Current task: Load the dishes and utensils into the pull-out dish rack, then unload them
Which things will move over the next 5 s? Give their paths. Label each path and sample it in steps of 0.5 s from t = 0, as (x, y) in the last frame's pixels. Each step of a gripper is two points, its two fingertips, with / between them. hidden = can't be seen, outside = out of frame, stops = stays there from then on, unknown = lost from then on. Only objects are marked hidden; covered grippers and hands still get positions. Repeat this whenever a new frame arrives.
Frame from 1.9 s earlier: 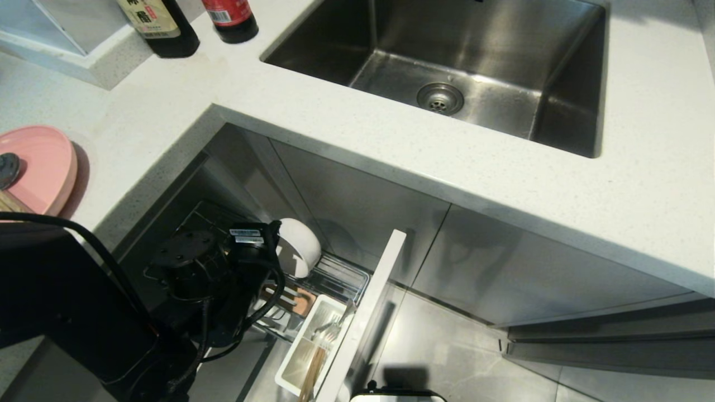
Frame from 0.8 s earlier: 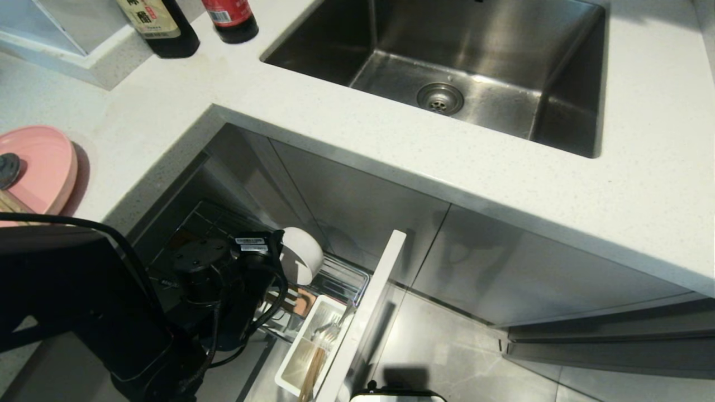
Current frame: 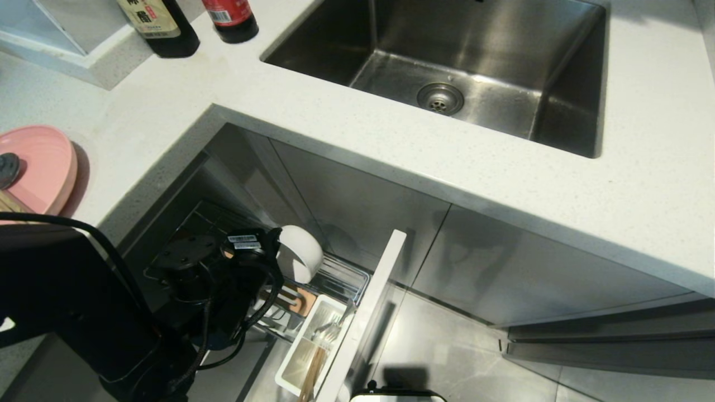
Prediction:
robot's left gripper: (282, 235)/(282, 235) (282, 228)/(281, 227) (284, 234)/(283, 233) (286, 239)/(286, 238) (287, 240)/(286, 239) (290, 261)/(281, 232) (272, 263)/(262, 229) (265, 248)/(265, 247) (216, 201)/(217, 200) (106, 63)/(108, 63) outside

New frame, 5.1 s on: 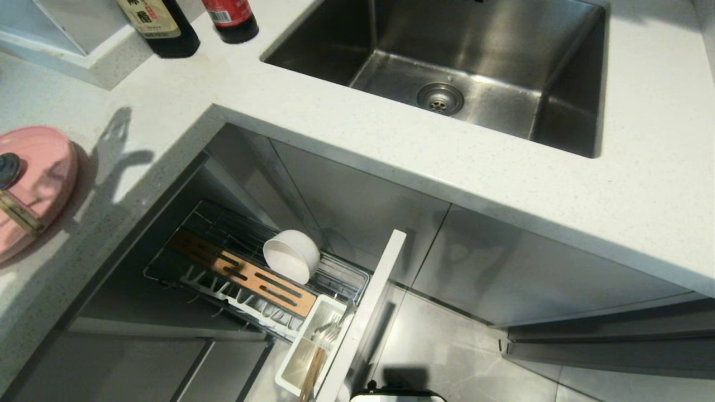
robot's left gripper: outside outside outside outside outside outside outside/(11, 191) outside/(29, 178) outside/(38, 174) outside/(26, 184) outside

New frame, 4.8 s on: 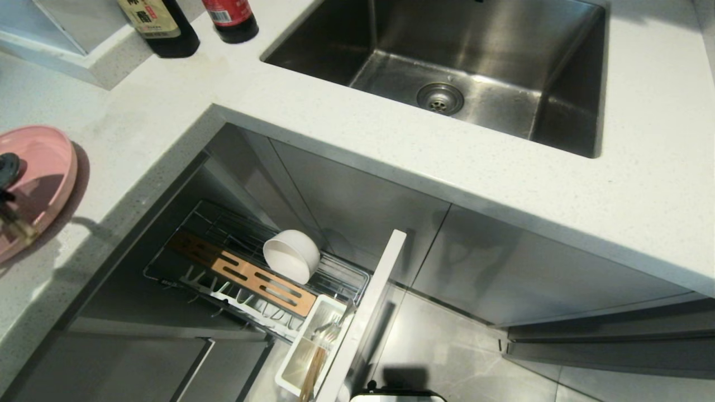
wooden chopsticks: (11, 217) (4, 230) hidden hidden (27, 174) (101, 289) (171, 371) (193, 394) (203, 396) (224, 396) (249, 396)
robot's left gripper: outside/(4, 197) outside outside outside outside outside outside outside outside outside outside

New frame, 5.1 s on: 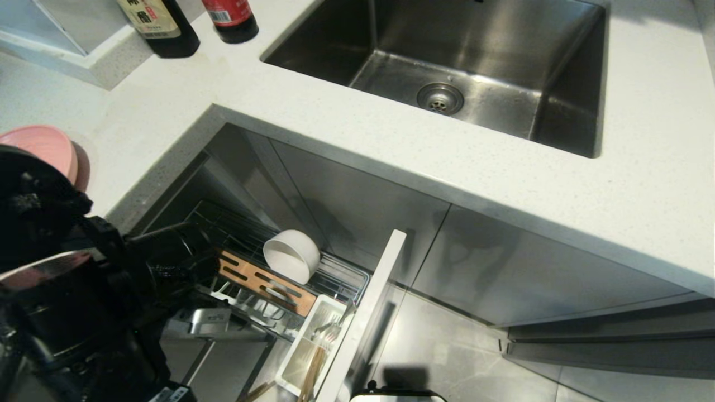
wooden chopsticks: (252, 396) (273, 400) (291, 398) (293, 392) (295, 388) (298, 385) (300, 382) stops

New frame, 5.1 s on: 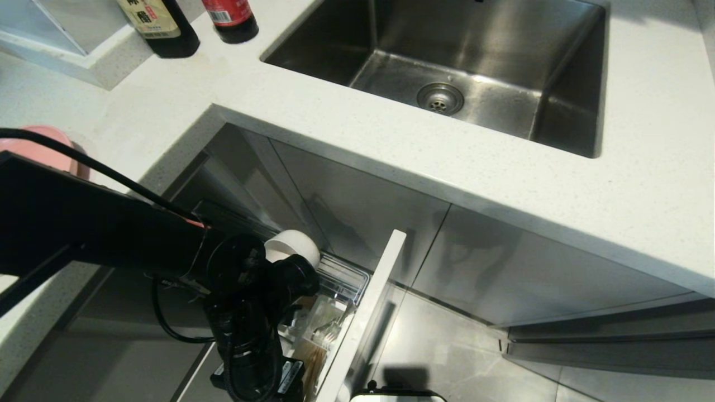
robot's left gripper: outside (236, 392)/outside (236, 368)/(265, 377) (239, 359)/(240, 359) (222, 324)/(223, 324) (173, 249)/(175, 249) (61, 172)/(63, 172) outside outside outside outside

